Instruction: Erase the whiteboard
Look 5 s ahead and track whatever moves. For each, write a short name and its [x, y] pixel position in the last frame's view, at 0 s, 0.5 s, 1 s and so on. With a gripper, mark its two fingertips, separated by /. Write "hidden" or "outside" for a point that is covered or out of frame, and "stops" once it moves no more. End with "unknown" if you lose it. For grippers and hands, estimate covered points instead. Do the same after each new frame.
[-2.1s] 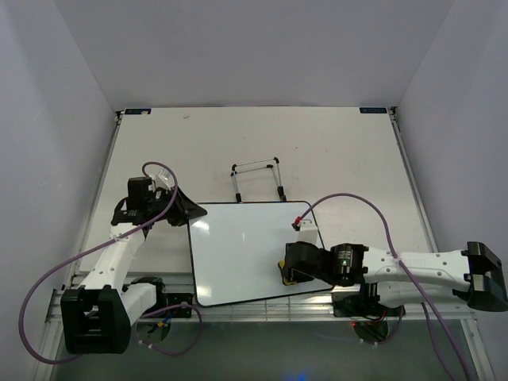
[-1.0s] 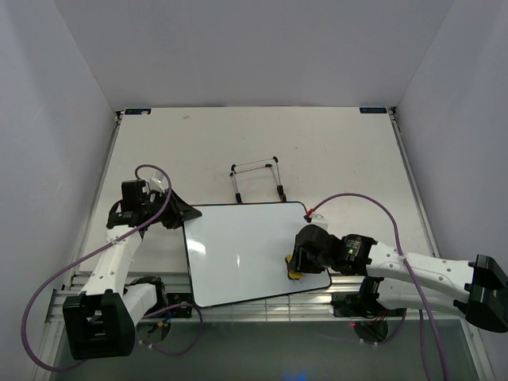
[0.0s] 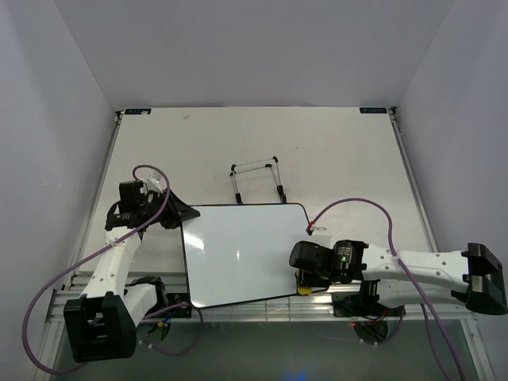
yellow eraser: [303, 283] [317, 285] [315, 284] [286, 263] [293, 253] [306, 257] [264, 244] [231, 235] [284, 230] [332, 205] [338, 204]
robot's right gripper: [300, 283]/[309, 283] [312, 285]/[321, 285] [309, 285]/[318, 283] [277, 262]/[285, 260] [289, 253]/[297, 253] [307, 257]/[315, 258] [271, 249]/[279, 247] [220, 235]/[227, 232] [277, 227]/[284, 226] [328, 204]/[336, 206] [337, 204]/[346, 204]

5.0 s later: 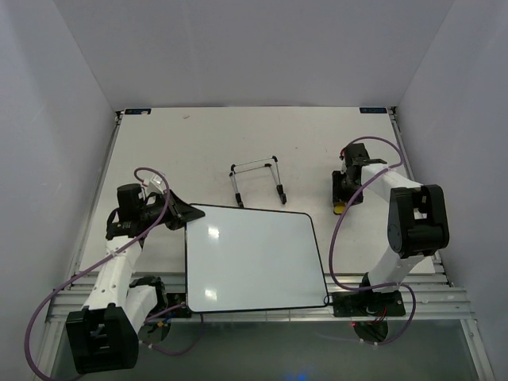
black-framed whiteboard: [253, 260] [253, 260] [253, 247] [252, 210] [261, 166] [260, 149] [257, 145] [251, 152] [250, 155] stops
robot's left gripper: [204, 214]/[204, 213] [205, 214]/[205, 214] [204, 201]/[204, 200] [202, 163]/[202, 163] [211, 120]/[212, 119] [214, 110]/[214, 109] [210, 106]/[210, 106] [204, 116]/[204, 116] [198, 125]/[198, 125] [196, 133]/[196, 134] [196, 132]/[197, 134]
robot's right gripper: [335, 204]/[347, 204] [335, 199]/[352, 200] [334, 189]/[351, 190] [333, 179]/[352, 181] [328, 177]/[349, 178] [323, 184]/[346, 184] [321, 190]/[343, 189] [319, 190]/[339, 188] [317, 191]/[336, 186] [314, 195]/[332, 190] [314, 194]/[331, 188]

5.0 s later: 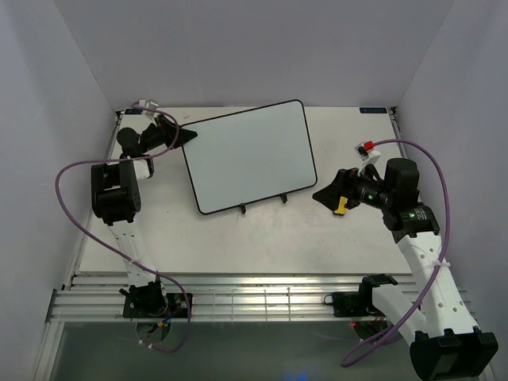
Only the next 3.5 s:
robot's left gripper: [196, 132]/[197, 134] [196, 134]/[200, 145] [195, 134]/[200, 146] [177, 135]/[187, 145] [133, 121]/[155, 117] [135, 177]/[159, 166] [130, 194]/[158, 186] [131, 201]/[159, 192]
robot's right gripper: [314, 194]/[331, 188] [314, 195]/[331, 189] [314, 195]/[331, 189] [315, 194]/[332, 189] [330, 186]/[353, 185] [349, 186]/[377, 185] [352, 200]/[381, 200] [358, 199]/[388, 200]

